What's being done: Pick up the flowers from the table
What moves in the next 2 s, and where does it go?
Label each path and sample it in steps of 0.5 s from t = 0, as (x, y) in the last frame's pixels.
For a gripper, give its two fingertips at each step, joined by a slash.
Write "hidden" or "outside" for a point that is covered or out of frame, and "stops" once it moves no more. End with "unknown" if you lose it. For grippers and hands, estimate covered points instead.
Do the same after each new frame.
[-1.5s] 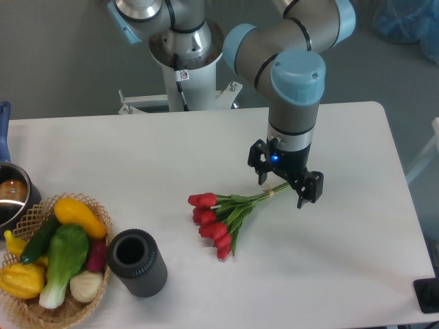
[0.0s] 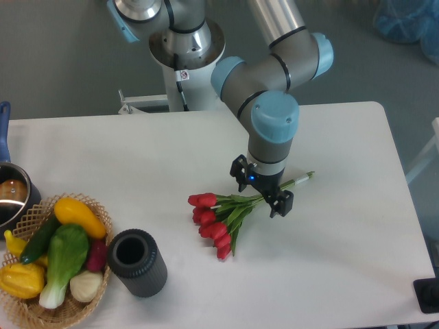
bouquet of red tulips: (235, 210) (235, 210) (236, 212) (237, 214) (254, 216)
robot gripper: (241, 191)/(273, 216) (226, 188)/(253, 215) (230, 199)/(247, 216) (234, 210)/(241, 216) (250, 209)/(258, 215)

